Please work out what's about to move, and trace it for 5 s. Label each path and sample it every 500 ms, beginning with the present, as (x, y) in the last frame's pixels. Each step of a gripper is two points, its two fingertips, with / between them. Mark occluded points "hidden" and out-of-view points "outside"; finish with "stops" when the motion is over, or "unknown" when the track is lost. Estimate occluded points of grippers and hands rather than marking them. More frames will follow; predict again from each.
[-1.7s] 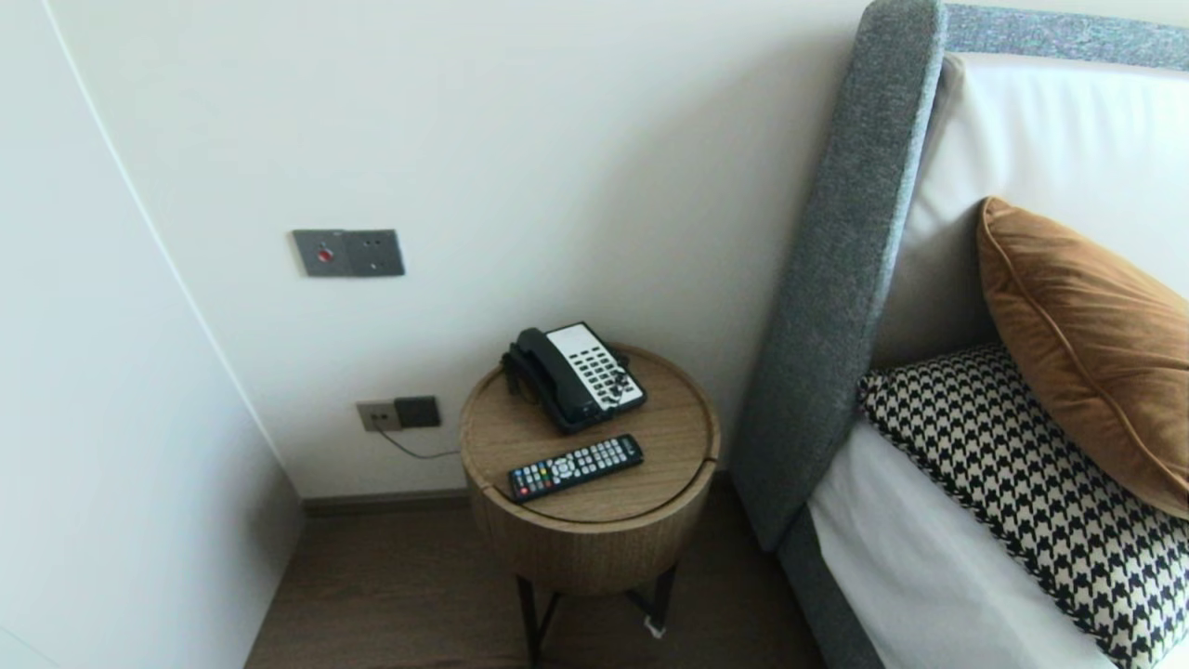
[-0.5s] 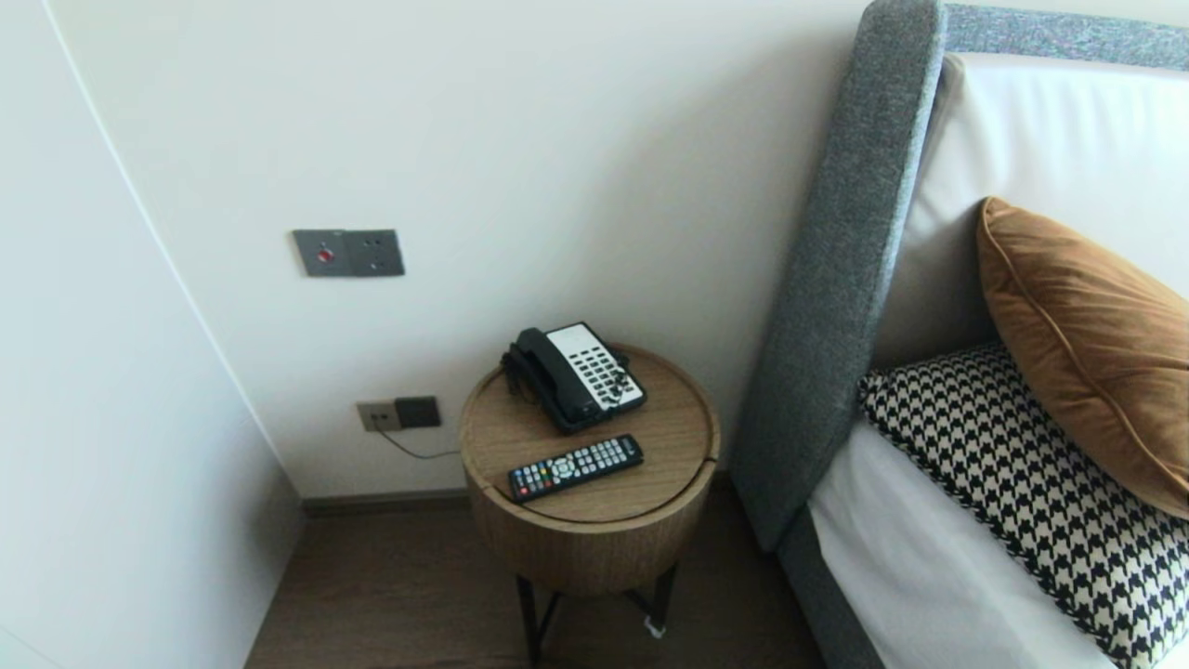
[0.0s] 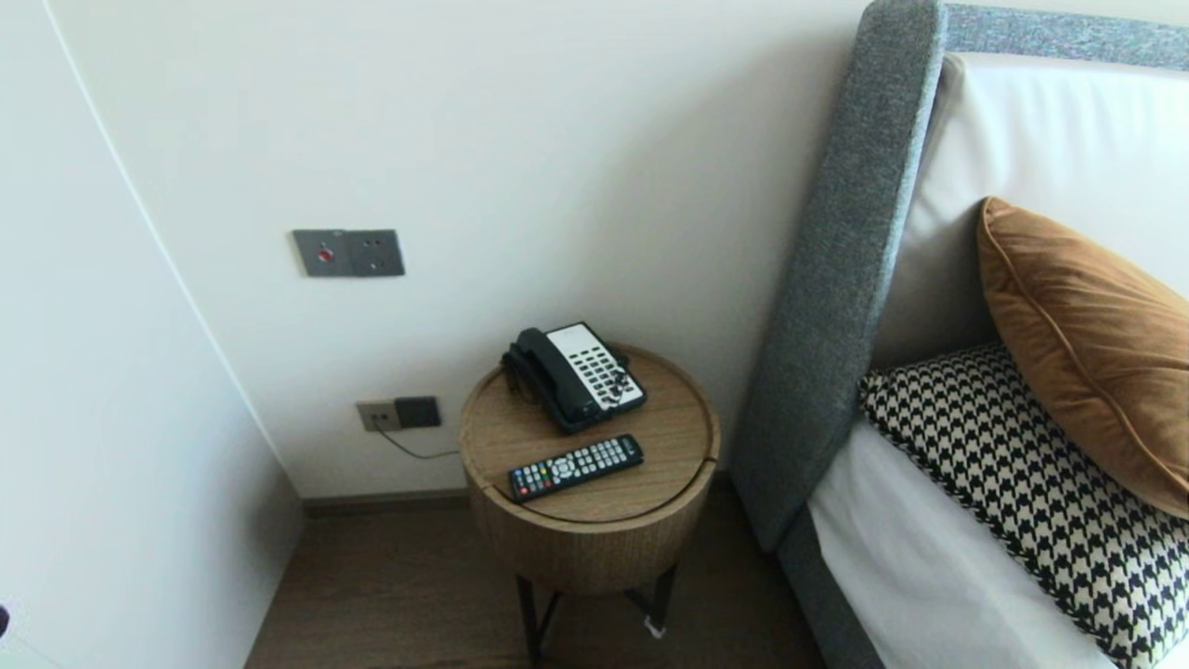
curved wooden drawer: (593, 498) (593, 498) (593, 498) (593, 498) (593, 498) (593, 498) (593, 499) (593, 501) (598, 522) (606, 550) (613, 582)
robot's left gripper: (21, 603)/(24, 604) (200, 486)/(202, 487) (437, 475)/(439, 476) (549, 486)/(551, 486) (561, 486)/(562, 486) (565, 502)/(566, 502) (569, 518)/(570, 518) (571, 530)/(573, 530) (575, 549)/(576, 550) (580, 583)/(582, 583) (589, 630)/(591, 631)

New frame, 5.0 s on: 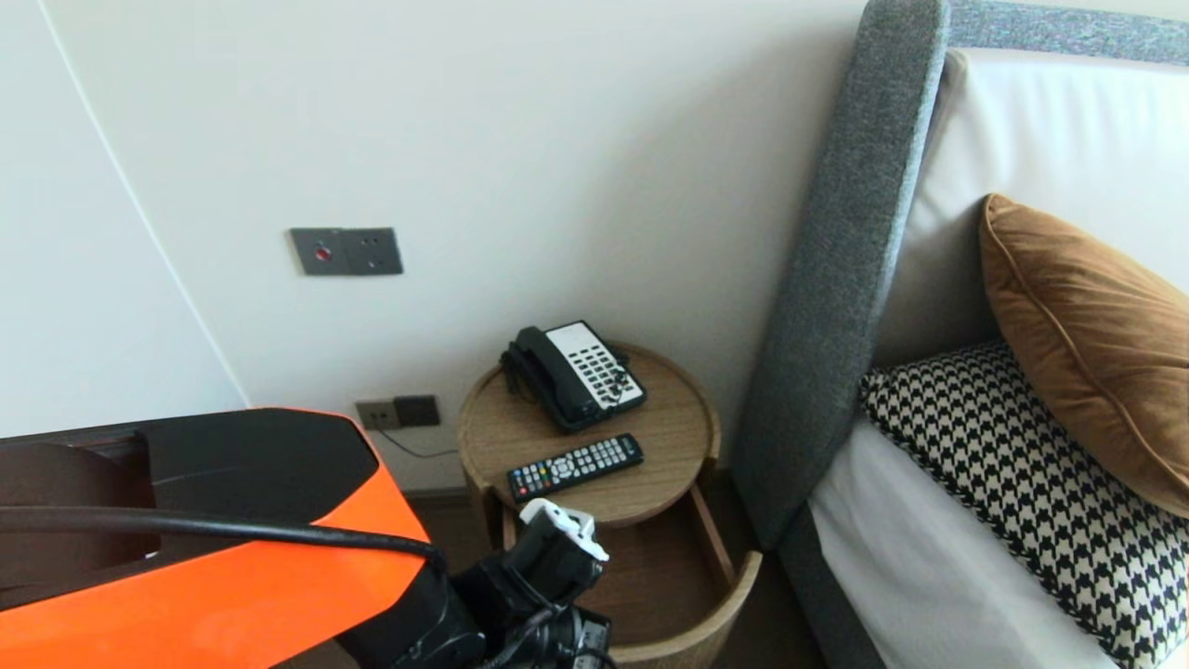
curved wooden drawer: (613, 582) (617, 593) (621, 605) stops
robot's left gripper: (589, 630)/(591, 631) outside (614, 646)/(616, 647) (588, 538)/(589, 538) (523, 446)/(546, 471) (510, 449)/(523, 516) (530, 436)/(551, 500) (542, 426)/(572, 478) (548, 433)/(579, 482) (557, 431)/(588, 482) (559, 443)/(591, 492)

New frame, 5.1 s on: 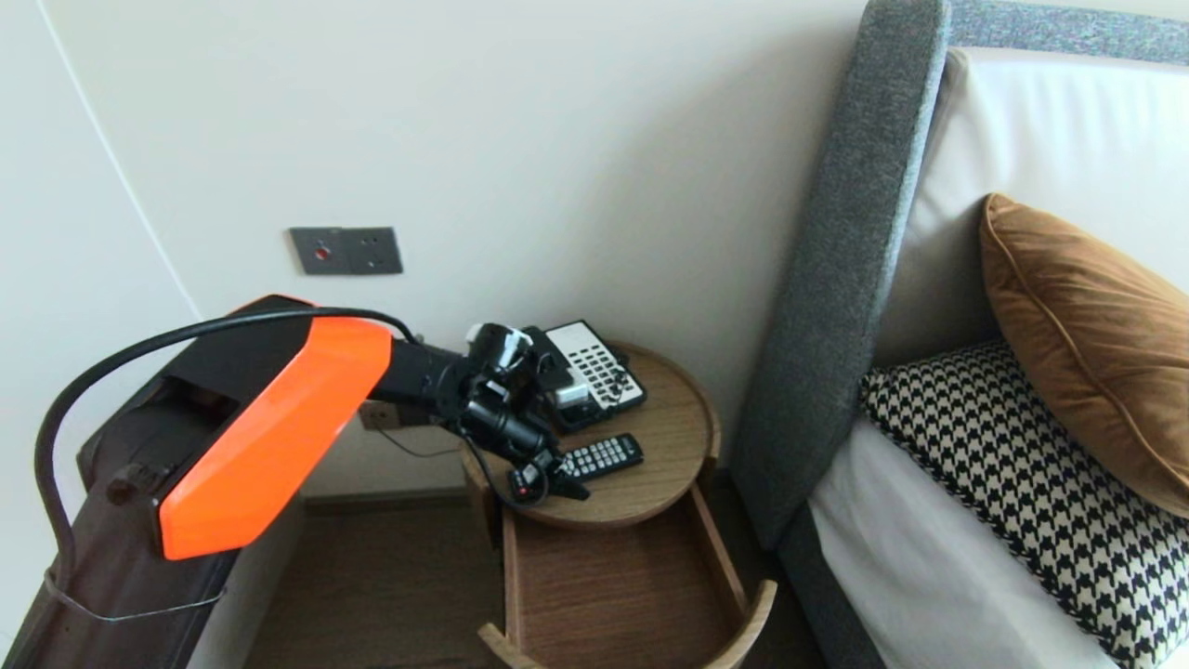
black remote control: (576, 466) (576, 466) (576, 466) (576, 466) (577, 469) (580, 474) (596, 501) (618, 545) (625, 579) (630, 584) (629, 600)
robot's left gripper: (561, 445)/(592, 494) (566, 449)/(596, 500) (569, 442)/(599, 493) (571, 445)/(602, 498) (576, 459)/(593, 488) (576, 464)/(591, 489) (595, 473)/(610, 503) (620, 530)/(638, 566) (623, 560)/(640, 599) (631, 563)/(650, 601) (629, 579)/(648, 616)

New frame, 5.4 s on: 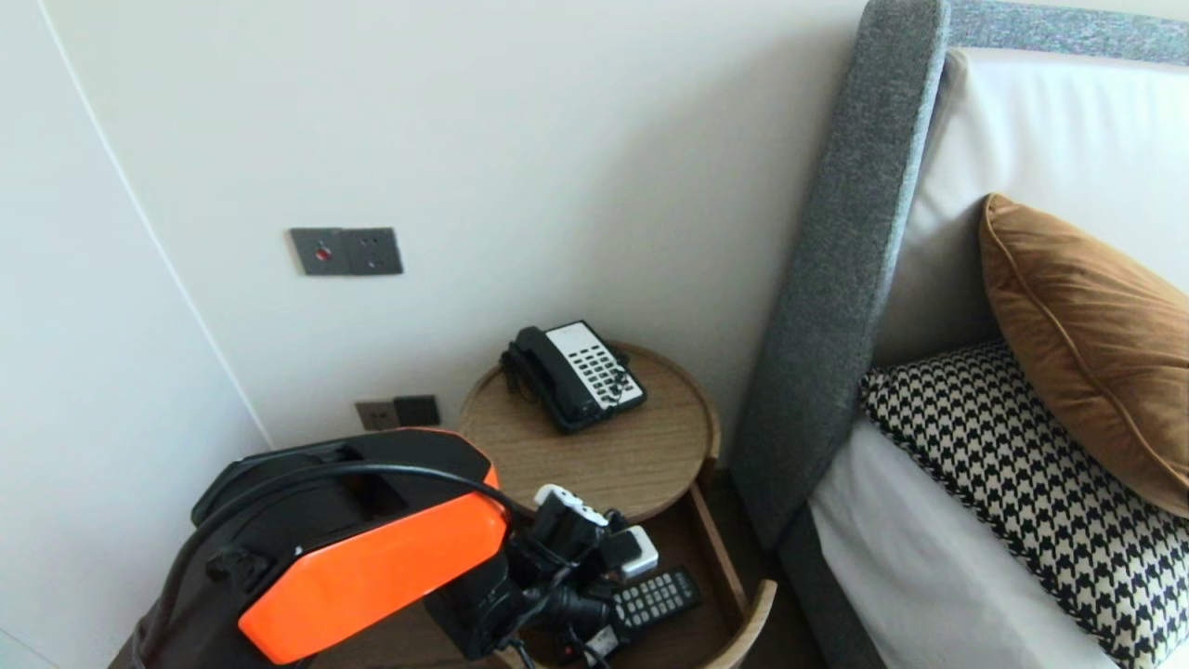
robot's left gripper: (626, 595)/(645, 632) (624, 599)/(643, 636) (621, 588)/(640, 622) (616, 580)/(635, 612) (623, 576)/(642, 609) (626, 586)/(645, 619) (624, 592)/(643, 626) (623, 594)/(642, 628) (618, 585)/(649, 641) (611, 586)/(648, 655) (603, 545)/(652, 615)

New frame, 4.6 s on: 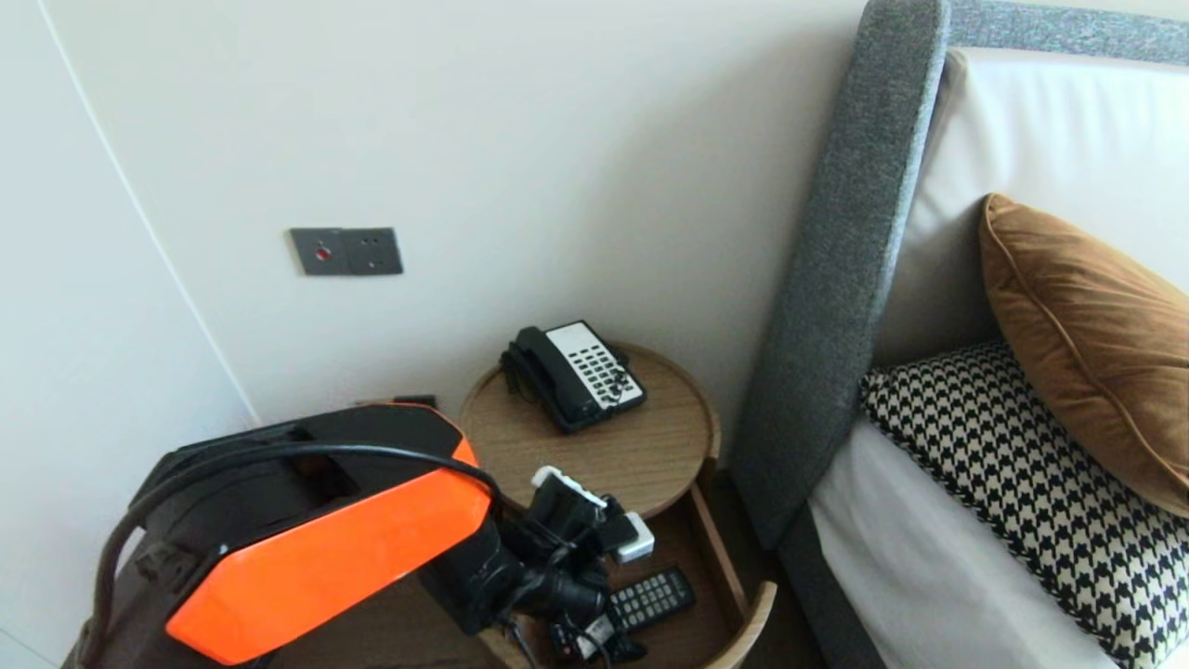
black remote control: (622, 615) (622, 615) (622, 615) (622, 615) (622, 615) (622, 615) (622, 615) (622, 615) (620, 607) (616, 587) (609, 561)
curved wooden drawer: (622, 610) (622, 610) (622, 610) (622, 610) (622, 610) (622, 610) (622, 610) (622, 610) (620, 602) (616, 584) (609, 559)
robot's left gripper: (611, 579)/(650, 650) (593, 534)/(644, 605) (501, 525)/(566, 593) (420, 571)/(492, 650) (389, 656)/outside outside outside outside outside (538, 658)/(539, 659) (534, 605)/(535, 606)

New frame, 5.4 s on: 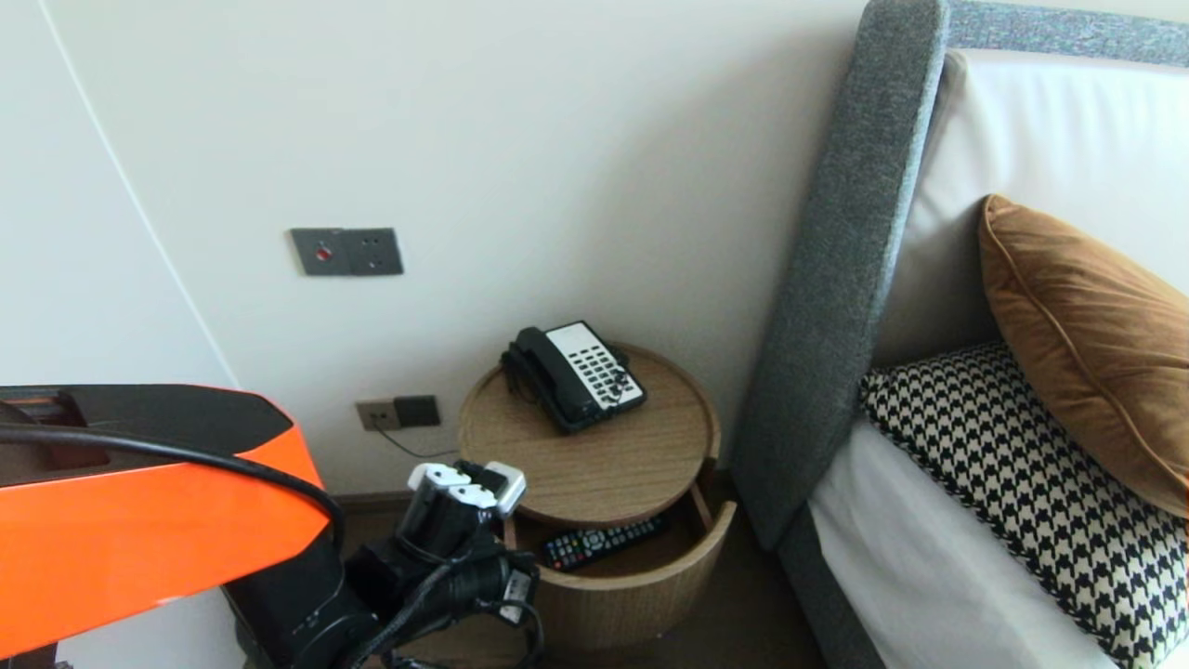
black remote control: (604, 539) (604, 539) (604, 539) (604, 539) (604, 538) (602, 528) (598, 511) hidden hidden hidden hidden
curved wooden drawer: (604, 539) (604, 539) (604, 539) (604, 539) (604, 538) (602, 529) (597, 513) (593, 500) stops
robot's left gripper: (534, 562)/(535, 562) (530, 533)/(531, 534) (525, 555)/(526, 556) (536, 612)/(537, 613) (548, 608)/(549, 609) (554, 583)/(556, 584) (547, 553)/(548, 554) (541, 535)/(542, 535) (544, 522)/(545, 522) (536, 538)/(538, 538) (520, 561)/(522, 562)

